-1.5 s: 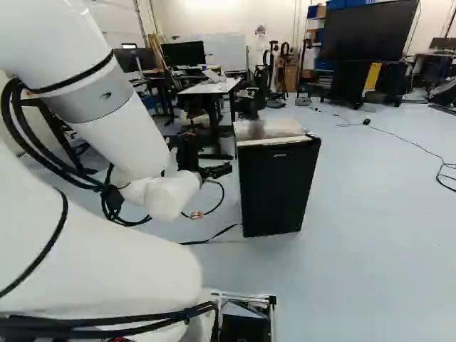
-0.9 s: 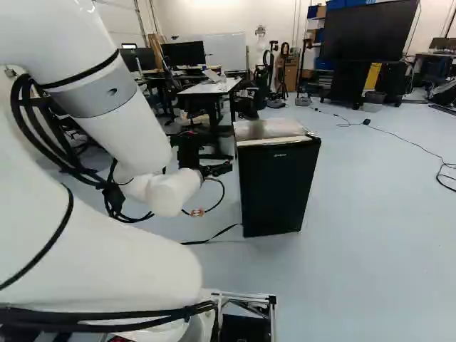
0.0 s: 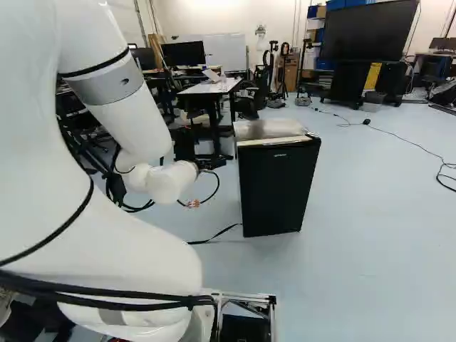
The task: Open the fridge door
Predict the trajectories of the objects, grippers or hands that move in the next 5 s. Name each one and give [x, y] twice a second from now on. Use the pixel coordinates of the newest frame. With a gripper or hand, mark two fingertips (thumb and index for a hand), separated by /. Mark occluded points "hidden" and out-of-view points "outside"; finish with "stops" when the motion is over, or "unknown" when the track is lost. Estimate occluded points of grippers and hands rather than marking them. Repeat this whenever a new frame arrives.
robot's right gripper: [191, 158]/[221, 158] [189, 156]/[218, 157] [189, 153]/[217, 158] [190, 150]/[216, 157] [193, 150]/[218, 160] [204, 155]/[226, 168] [214, 160]/[233, 175] [220, 165]/[237, 180] [225, 164]/[240, 179] [229, 162]/[242, 178] [232, 161]/[244, 179]

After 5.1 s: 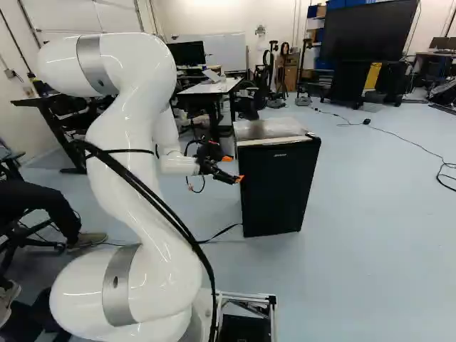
black mini fridge door: [276, 189] [276, 189] [276, 189] [276, 189] [276, 189] [276, 189] [277, 189] [278, 190] [284, 195] [292, 202] [298, 206]
robot's right gripper: [232, 161]/[244, 179] [234, 161]/[244, 179] [233, 160]/[244, 178] [232, 159]/[243, 176] [232, 157]/[242, 175] [234, 157]/[243, 174] [237, 156]/[247, 174] [245, 159]/[253, 178] [258, 168]/[262, 190] [271, 185]/[267, 210] [282, 204]/[266, 230]

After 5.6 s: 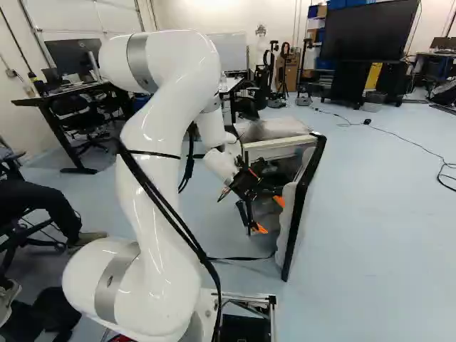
black mini fridge door: [302, 208] [301, 208] [300, 207] [299, 207] [299, 207] [299, 207] [301, 207] [307, 209] [312, 211] [316, 211] [317, 212]
robot's right gripper: [284, 208]/[267, 235] [274, 208]/[262, 236] [262, 199]/[256, 227] [261, 191]/[257, 219] [261, 186]/[257, 213] [271, 183]/[265, 210] [285, 183]/[276, 211] [301, 188]/[289, 216] [317, 195]/[302, 224] [332, 203]/[313, 233] [333, 204]/[314, 234]

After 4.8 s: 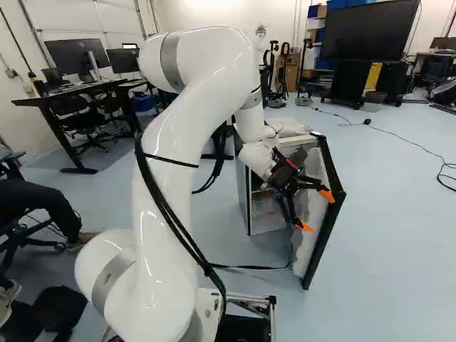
black mini fridge door: [318, 212] [317, 212] [316, 212] [314, 211] [313, 211] [313, 211] [313, 211] [314, 211] [318, 212] [329, 212] [336, 212]
robot's right gripper: [333, 204]/[314, 233] [330, 208]/[311, 238] [315, 212]/[299, 244] [298, 207]/[288, 240] [286, 192]/[282, 223] [289, 180]/[286, 209] [301, 175]/[295, 203] [315, 174]/[306, 203] [328, 173]/[317, 201] [340, 170]/[328, 197] [353, 168]/[338, 195]

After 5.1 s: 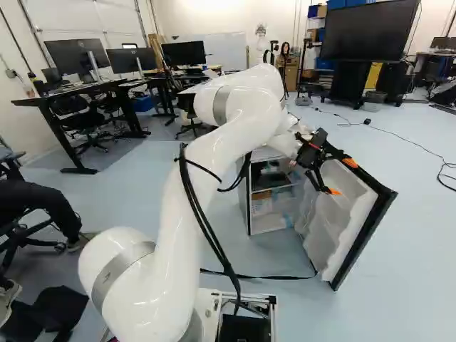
person's hand: outside outside outside outside outside outside outside [51, 199]/[52, 206] [83, 216]/[83, 224] [92, 232]/[93, 240] outside
robot's right gripper: [356, 168]/[341, 196] [353, 173]/[338, 201] [344, 174]/[334, 203] [332, 172]/[326, 202] [317, 170]/[318, 199] [303, 169]/[309, 198] [300, 170]/[307, 197] [296, 166]/[305, 193] [288, 160]/[301, 185] [273, 153]/[292, 174] [252, 148]/[276, 164]

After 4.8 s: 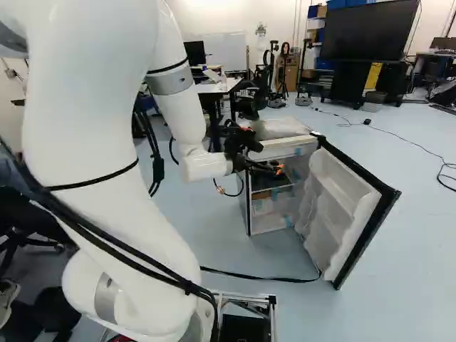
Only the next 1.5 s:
robot's right gripper: [261, 149]/[283, 168] [238, 148]/[264, 161] [218, 153]/[247, 160] [205, 158]/[236, 162]

